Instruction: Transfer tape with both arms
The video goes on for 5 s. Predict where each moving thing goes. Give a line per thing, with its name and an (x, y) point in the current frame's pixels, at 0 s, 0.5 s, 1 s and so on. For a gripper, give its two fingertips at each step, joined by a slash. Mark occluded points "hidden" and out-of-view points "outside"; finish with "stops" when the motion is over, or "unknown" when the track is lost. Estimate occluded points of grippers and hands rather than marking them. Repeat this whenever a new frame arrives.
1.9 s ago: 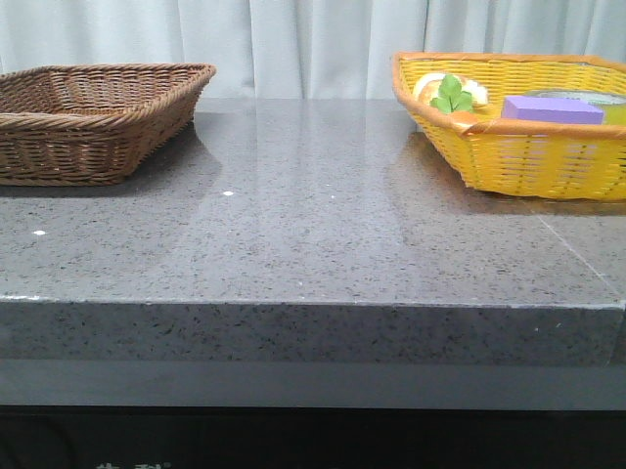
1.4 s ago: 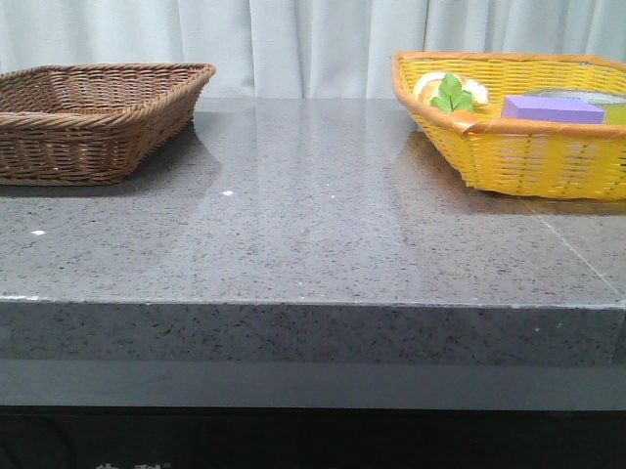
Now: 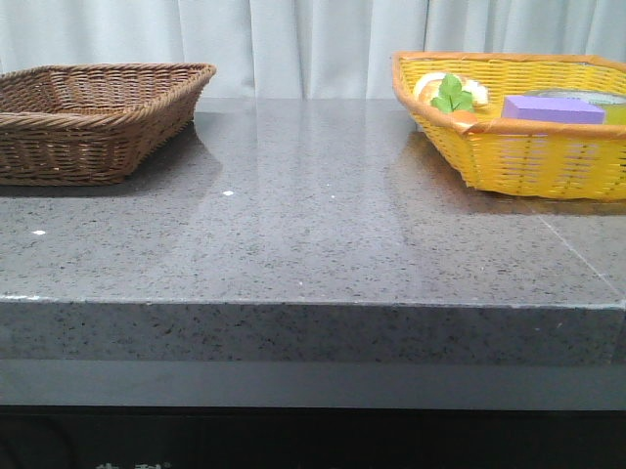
yellow tape roll: (583, 122) (583, 122) (583, 122) (583, 122) (583, 122) (583, 122) (579, 103) (506, 56) (384, 23) (278, 127) (275, 173)
robot's right gripper: outside outside outside outside (621, 46)/outside (593, 111)/outside (609, 126)/outside (601, 28)/(624, 31) (401, 3)/(423, 6) (311, 128)/(331, 125) (293, 135)/(331, 129)

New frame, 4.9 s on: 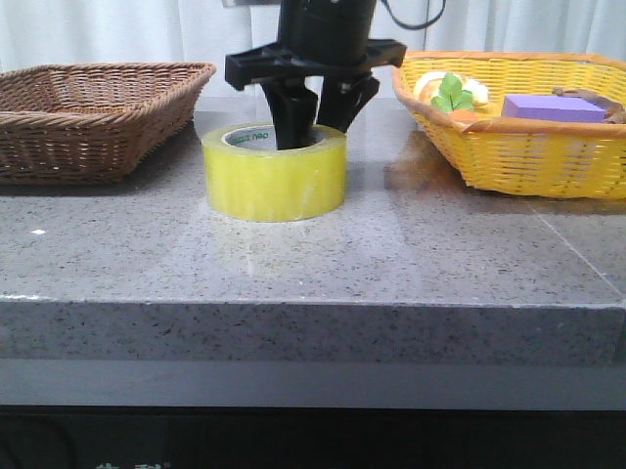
yellow tape roll: (275, 173) (275, 173) (275, 173) (275, 173) (275, 173) (275, 173) (275, 173) (274, 172) (288, 107) (223, 35) (103, 33)
robot's left gripper: outside outside outside outside outside (216, 8)/(261, 11) (283, 130)/(323, 144) (291, 182)/(314, 193) (309, 117)/(323, 121) (271, 19)/(285, 23) (106, 22)/(120, 24)
robot's right gripper: (299, 152)/(332, 146) outside outside outside outside stops

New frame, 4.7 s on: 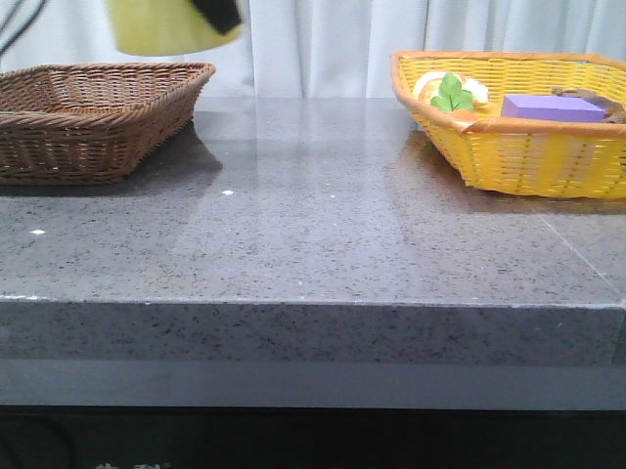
yellow tape roll: (174, 16) (58, 46) (63, 111) stops
robot's left gripper: (201, 16)/(215, 19) (81, 49)/(95, 51) (84, 102)/(103, 105) (78, 74)/(110, 78) outside outside outside stops

